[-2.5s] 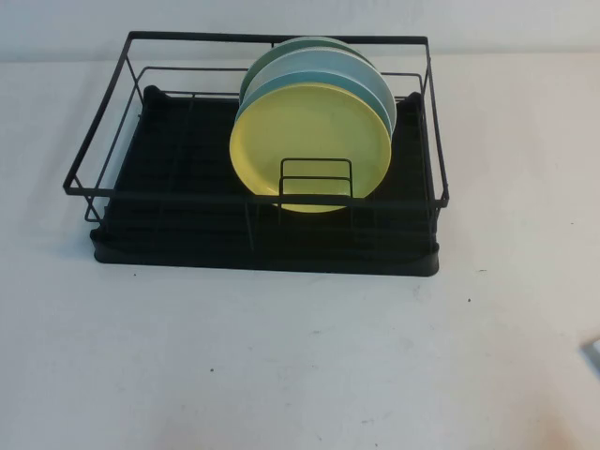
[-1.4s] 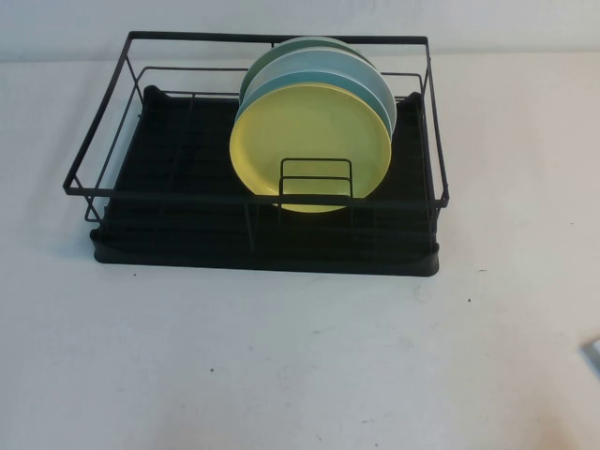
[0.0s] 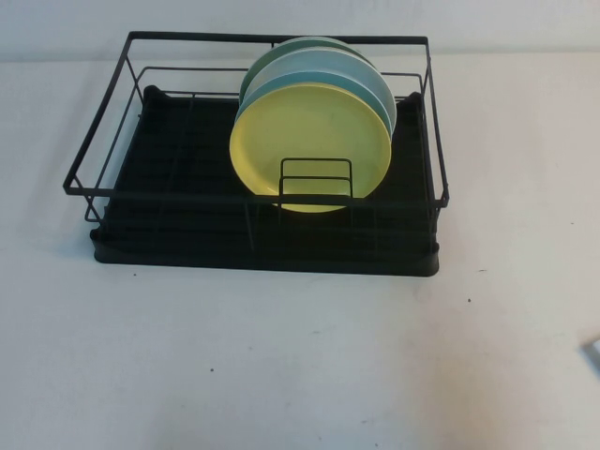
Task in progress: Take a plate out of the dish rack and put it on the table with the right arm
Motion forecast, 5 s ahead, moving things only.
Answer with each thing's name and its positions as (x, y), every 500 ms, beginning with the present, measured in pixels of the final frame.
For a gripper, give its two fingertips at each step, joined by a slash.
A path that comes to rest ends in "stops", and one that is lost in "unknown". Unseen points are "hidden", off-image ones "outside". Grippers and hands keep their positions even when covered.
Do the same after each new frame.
yellow plate: (310, 147) (310, 147) (310, 147) (310, 147) (310, 147) (310, 147) (308, 144) (303, 75) (312, 32) (362, 159) (353, 277)
robot's right gripper: outside (545, 166)/(545, 166) (422, 117)/(425, 116) (354, 112)/(365, 99) (344, 103)/(356, 85) (343, 113)/(355, 95) (345, 107)/(350, 98) (349, 82)/(352, 77) outside (444, 150)/(451, 148) (425, 285)/(430, 287)

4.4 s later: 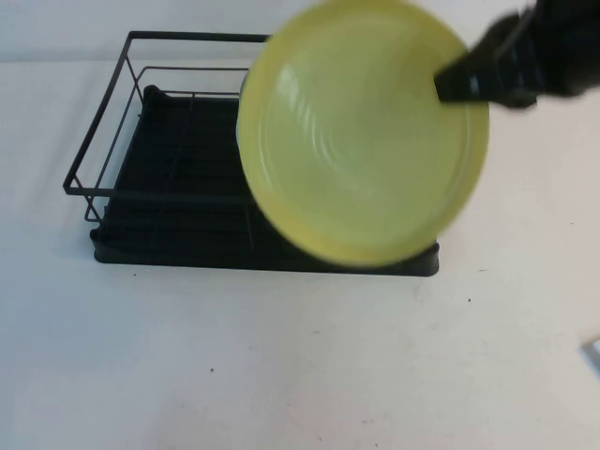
yellow plate: (363, 131) (358, 270) (335, 303) (320, 325) (322, 336) (317, 335) stops
robot's right gripper: (446, 97)/(452, 95) (437, 270)/(442, 273) (389, 318)/(394, 320) (384, 331)/(389, 334) (391, 325)/(404, 332) (383, 306)/(405, 315) (436, 311)/(436, 310) (535, 337)/(535, 337) outside outside outside

